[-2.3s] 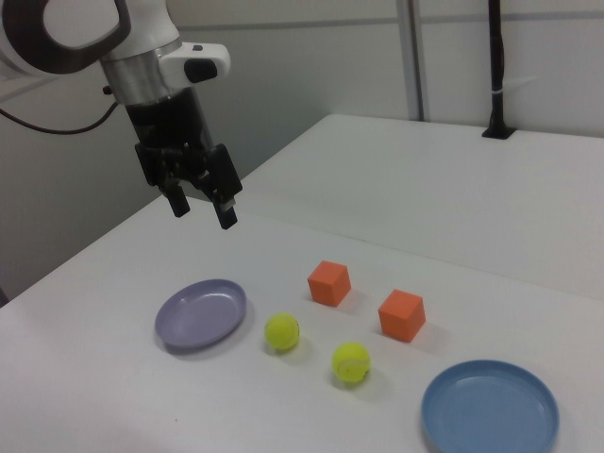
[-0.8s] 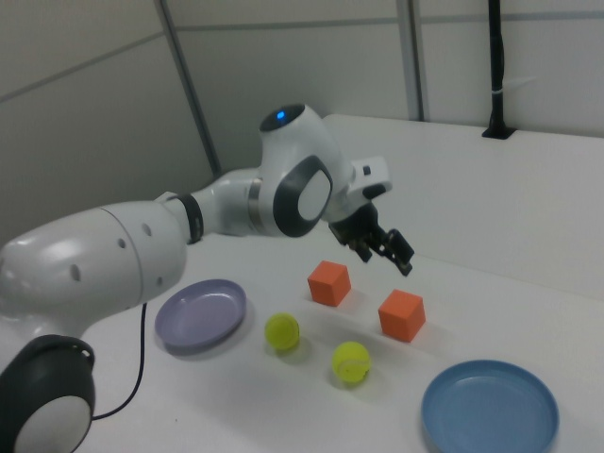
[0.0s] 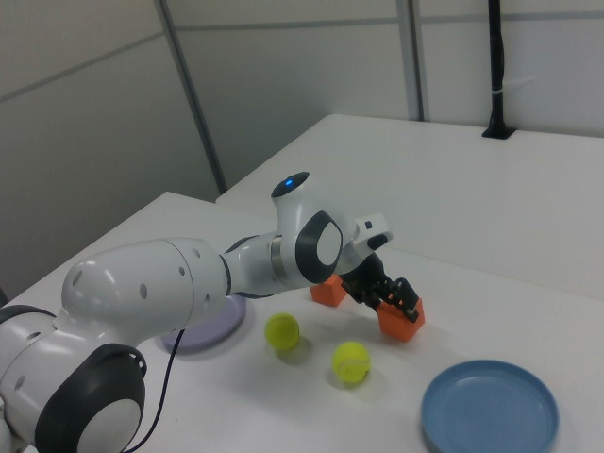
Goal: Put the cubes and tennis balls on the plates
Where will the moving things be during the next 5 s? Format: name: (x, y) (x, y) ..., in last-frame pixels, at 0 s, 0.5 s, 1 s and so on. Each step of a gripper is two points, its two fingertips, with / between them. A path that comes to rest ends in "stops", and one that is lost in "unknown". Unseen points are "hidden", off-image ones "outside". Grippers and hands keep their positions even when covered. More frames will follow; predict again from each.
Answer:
orange cube: (402, 315) (433, 351) (463, 387) (480, 409) stops
orange cube: (329, 283) (329, 283) (329, 283) (329, 283) (329, 283) (332, 281) (346, 269) (360, 258) (397, 283) (439, 318) (482, 352)
gripper: (415, 318)/(385, 314) (432, 315)/(409, 310) (492, 379)/(463, 365) (477, 346)/(441, 330) (350, 265)/(318, 260) (344, 269)/(311, 269) (340, 287)/(315, 289) (355, 268)/(334, 268) (490, 316)/(465, 308) (500, 357)/(474, 346) (478, 335)/(443, 316)

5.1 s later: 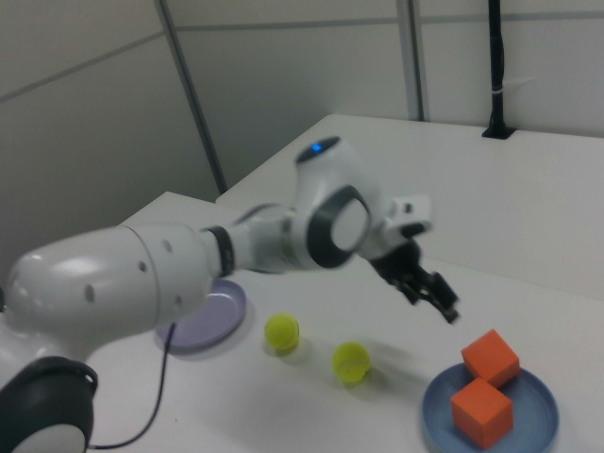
yellow tennis ball: (351, 362) (351, 362) (342, 350) (327, 327) (312, 305) (279, 300) (232, 308) (218, 313) stops
yellow tennis ball: (282, 331) (282, 331) (282, 331) (282, 331) (282, 331) (282, 331) (282, 331) (282, 331) (287, 342) (296, 360) (313, 363)
gripper: (454, 319)/(419, 303) (341, 336)/(311, 331) (346, 360)/(314, 355) (375, 372)/(343, 371) (366, 344)/(342, 343) (271, 283)/(247, 286) (219, 306)/(197, 311) (229, 293)/(199, 298) (307, 305)/(279, 307) (308, 331)/(280, 335) (301, 366)/(270, 377)

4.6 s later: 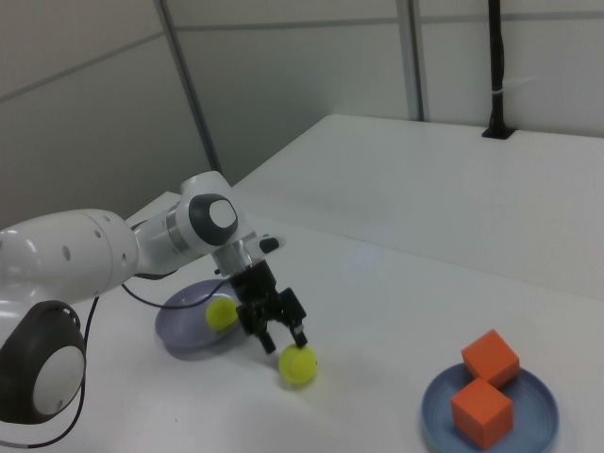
yellow tennis ball: (298, 364) (318, 362) (337, 360) (345, 347) (347, 333) (346, 319) (301, 311) (255, 303) (210, 294) (216, 290) (219, 289)
gripper: (304, 344)/(275, 350) (312, 369)/(281, 381) (343, 392)/(310, 401) (358, 367)/(325, 374) (376, 346)/(345, 354) (368, 322)/(345, 329) (260, 268)/(238, 275) (208, 278)/(186, 288) (204, 275)/(174, 287) (211, 231)/(178, 238) (228, 235)/(189, 230)

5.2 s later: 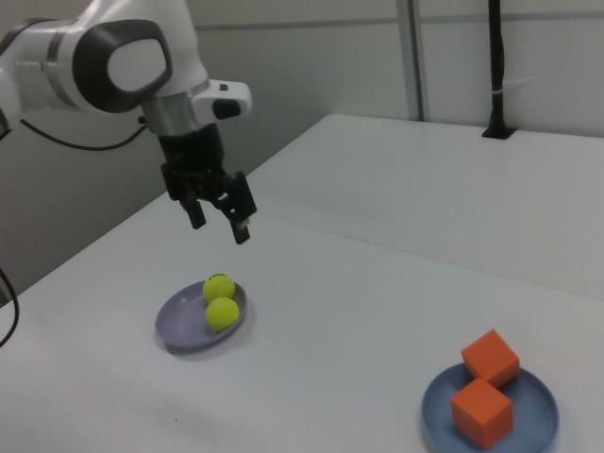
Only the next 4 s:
gripper: (243, 240)/(203, 227) (259, 248)/(220, 235) (280, 255)/(242, 239) (293, 260)/(255, 241) (303, 266)/(266, 244) (306, 267)/(269, 245) (309, 269)/(272, 246) (306, 265)/(269, 242) (306, 264)/(269, 241)

